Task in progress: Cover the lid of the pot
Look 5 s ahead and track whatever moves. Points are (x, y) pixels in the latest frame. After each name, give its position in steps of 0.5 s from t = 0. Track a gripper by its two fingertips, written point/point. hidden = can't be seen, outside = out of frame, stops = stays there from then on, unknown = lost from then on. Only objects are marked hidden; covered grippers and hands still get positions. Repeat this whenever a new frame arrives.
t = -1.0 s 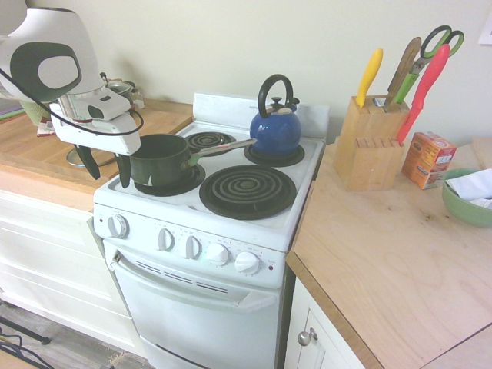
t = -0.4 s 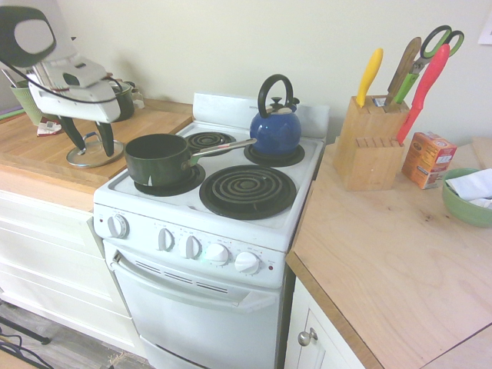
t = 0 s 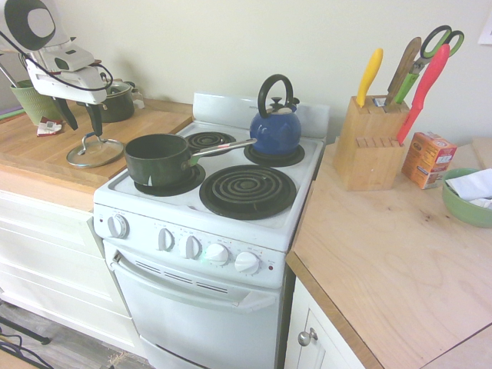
glass pot lid: (95, 152) (95, 152) (95, 152) (95, 152) (95, 152) (96, 151) (96, 119) (114, 87) (136, 105) (144, 125) (151, 132)
gripper: (98, 134)/(75, 129) (98, 140)/(78, 135) (105, 143)/(86, 139) (106, 144)/(91, 141) (98, 144)/(91, 143) (96, 143)/(96, 143) (96, 111)/(96, 111) (114, 73)/(114, 73) (142, 89)/(142, 89) (147, 115)/(147, 115) (152, 124)/(152, 124)

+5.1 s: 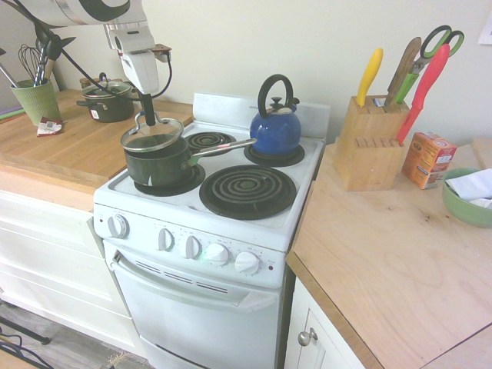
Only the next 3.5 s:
glass pot lid: (152, 134) (158, 139) (161, 137) (157, 139) (154, 140) (153, 141) stops
gripper: (153, 123)/(153, 123) (162, 131)/(162, 131) (162, 126)/(162, 126) (158, 129)/(158, 129) (156, 129)/(156, 129) (154, 134)/(154, 134) stops

